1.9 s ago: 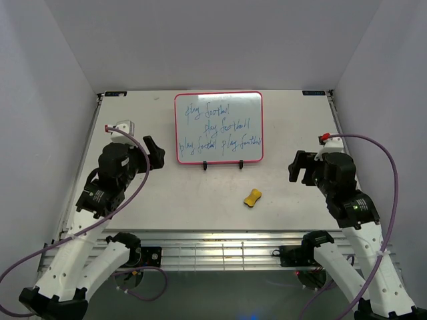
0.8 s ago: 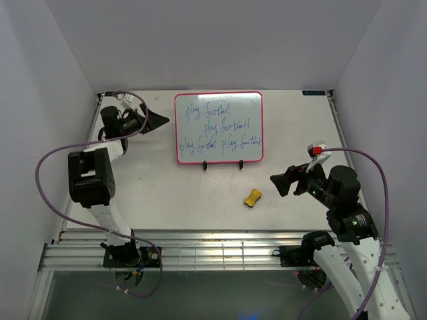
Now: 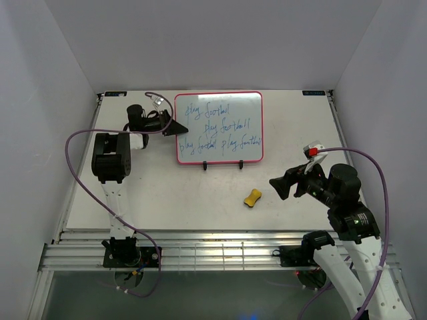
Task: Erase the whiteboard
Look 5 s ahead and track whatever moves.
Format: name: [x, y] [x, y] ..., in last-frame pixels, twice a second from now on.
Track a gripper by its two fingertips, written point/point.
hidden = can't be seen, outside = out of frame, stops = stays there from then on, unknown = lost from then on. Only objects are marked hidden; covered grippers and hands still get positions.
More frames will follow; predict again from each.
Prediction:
pink-framed whiteboard: [219, 127] [219, 127] [220, 127] [221, 126] [222, 112] [221, 98] [209, 92] [205, 113] [202, 121] [202, 125] [202, 127]
robot's left gripper: [187, 130]/[188, 130] [190, 131]/[190, 131] [190, 131]/[190, 131] [191, 128]/[191, 128] [191, 119]/[191, 119] [190, 96]/[190, 96] [175, 103]/[176, 103] [177, 122]/[177, 122] [176, 126]/[176, 126] [176, 128]/[176, 128] [176, 129]/[177, 129]
robot's right gripper: [270, 179]/[288, 169] [269, 181]/[287, 171] [268, 182]/[286, 171] [266, 184]/[282, 173] [267, 181]/[285, 172] [271, 171]/[288, 173] [263, 182]/[281, 193] [246, 185]/[265, 194] [244, 187]/[261, 196] [247, 191]/[262, 198] [250, 194]/[261, 200]

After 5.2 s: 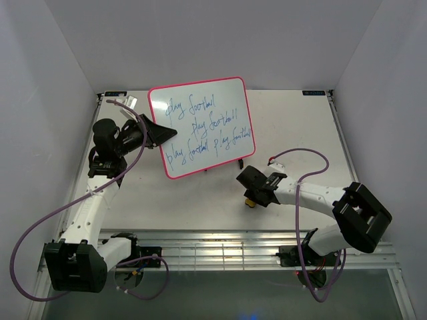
pink-framed whiteboard: [202, 127] [202, 129] [201, 131] [204, 143] [217, 178] [223, 196] [223, 198] [223, 199] stops
yellow bone-shaped eraser: [254, 198] [254, 198] [255, 196] [255, 190] [243, 186] [220, 183] [202, 178] [202, 178] [198, 177] [199, 175] [203, 180]
robot's left gripper: [176, 131]/[177, 130] [176, 131]/[177, 131] [176, 133]/[177, 133] [178, 144]/[179, 143] [197, 181]/[197, 181] [196, 192]/[196, 191] stops
robot's right gripper: [250, 194]/[260, 199] [250, 194]/[259, 198] [251, 194]/[258, 198] [260, 180]/[267, 182] [249, 177]/[256, 175] [214, 180]/[220, 177] [193, 182]/[198, 178] [201, 175]/[206, 172] [190, 177]/[195, 174] [196, 173]/[201, 170] [197, 175]/[203, 172]

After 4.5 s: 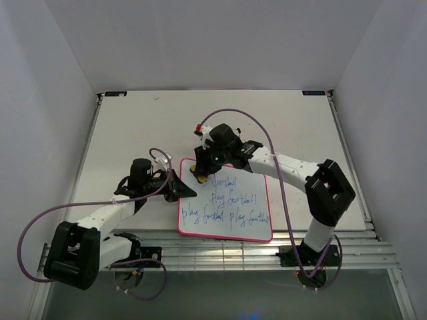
yellow bone-shaped eraser: [199, 175] [203, 180] [207, 185] [220, 185] [209, 186] [248, 184] [208, 178] [224, 171] [254, 181] [226, 193] [230, 195]
robot's right gripper: [196, 173]/[201, 170] [197, 175]/[203, 172] [192, 186]/[197, 182] [218, 183]/[224, 181] [202, 186]/[207, 183] [245, 183]/[251, 184] [201, 177]/[206, 175] [224, 171]/[229, 171] [253, 180]/[258, 181] [223, 191]/[229, 189] [222, 195]/[228, 194]

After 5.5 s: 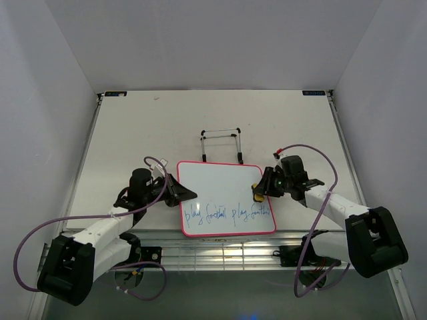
yellow bone-shaped eraser: [258, 193] [227, 202] [224, 208] [234, 210] [194, 216] [199, 211] [192, 215] [192, 226] [192, 225] [195, 216] [209, 215]
robot's right gripper: [253, 191]/[259, 191] [204, 208]/[209, 206] [237, 202]/[243, 201] [230, 210]/[235, 208] [185, 217]/[190, 213] [199, 208]/[206, 205] [186, 215]/[192, 210] [190, 227]/[195, 222] [189, 225]/[194, 220] [188, 214]/[194, 209] [209, 213]/[215, 210]

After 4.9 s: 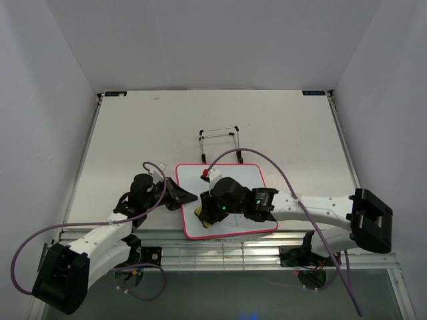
pink-framed whiteboard: [225, 201] [225, 200] [224, 202] [223, 202] [219, 200] [215, 199] [214, 198] [215, 196] stops
yellow bone-shaped eraser: [204, 217] [229, 207] [204, 224] [227, 216] [249, 210] [245, 214] [224, 221] [246, 207] [255, 198] [248, 194] [249, 190]
robot's left gripper: [196, 198]/[196, 197] [196, 198]/[196, 197] [194, 199]/[195, 199] [194, 200]/[194, 199] [190, 198]/[190, 198] [186, 197]/[187, 197] [186, 196]/[186, 196] [187, 195]/[188, 195] stops
robot's right gripper: [201, 216]/[207, 213] [225, 207]/[231, 205] [187, 229]/[193, 225] [234, 210]/[239, 210] [247, 209]/[252, 210] [241, 213]/[247, 213] [221, 218]/[226, 216] [256, 200]/[261, 202] [250, 196]/[255, 196] [250, 192]/[255, 192] [250, 189]/[255, 189]

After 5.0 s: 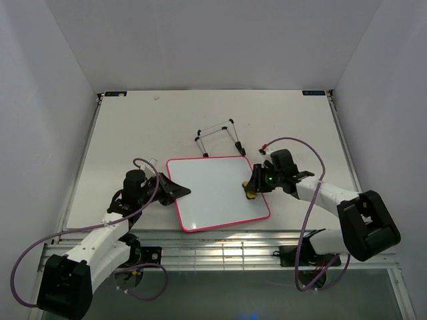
pink-framed whiteboard: [218, 193] [220, 196] [220, 199] [217, 199] [214, 185] [219, 146] [227, 113] [221, 112] [218, 120] [216, 121] [213, 125]
yellow bone-shaped eraser: [249, 190] [230, 189] [260, 190] [298, 178] [304, 182] stops
robot's left gripper: [190, 192]/[190, 192] [191, 195]/[192, 194] [191, 196]/[191, 196] [190, 196]/[190, 195] [188, 184]/[188, 184] [194, 149]/[194, 149] [201, 118]/[202, 118] [197, 117]/[197, 117] [194, 123]/[194, 123] [191, 126]/[191, 126] [189, 131]/[189, 131]
robot's right gripper: [245, 189]/[251, 188] [227, 188]/[231, 187] [258, 187]/[263, 188] [297, 174]/[303, 178] [298, 177]/[313, 185] [301, 164]/[318, 172] [287, 163]/[306, 169] [282, 166]/[300, 171] [281, 168]/[299, 172] stops

